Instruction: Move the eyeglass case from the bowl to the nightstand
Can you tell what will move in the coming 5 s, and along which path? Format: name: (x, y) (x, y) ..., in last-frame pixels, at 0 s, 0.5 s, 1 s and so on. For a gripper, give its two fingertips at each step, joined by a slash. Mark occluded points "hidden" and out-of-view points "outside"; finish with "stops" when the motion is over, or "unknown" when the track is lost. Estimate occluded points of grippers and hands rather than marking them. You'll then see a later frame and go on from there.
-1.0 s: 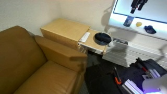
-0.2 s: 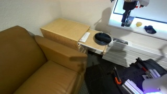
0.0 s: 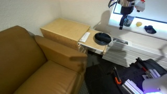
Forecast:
black eyeglass case: (104, 38) (104, 38) (104, 38) (104, 38) (104, 38) (104, 38) (104, 38) (104, 37) (105, 35) (105, 26) (101, 19)
black robot gripper: (121, 29)/(123, 26) (112, 30)/(115, 27) (100, 33)/(104, 30) (99, 36)/(103, 33) (98, 38)/(103, 35) (100, 39)/(105, 35) (102, 41)/(105, 37) (103, 41)/(106, 37) (104, 38)/(106, 35) (104, 30)/(106, 27) (101, 23)/(103, 20)

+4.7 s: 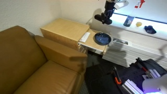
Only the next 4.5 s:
black eyeglass case: (103, 20) (100, 18) (94, 18) (89, 17) (85, 18) (85, 20) (85, 23) (84, 25) (82, 25) (82, 26)
black robot gripper: (103, 24)/(105, 21) (100, 23)/(102, 20) (95, 22)/(96, 19) (90, 21)/(91, 19) (86, 22)/(87, 19) (85, 24)/(87, 22) (85, 27)/(86, 24) (84, 28)/(86, 26) (83, 28)/(84, 26) (82, 30)/(84, 27)

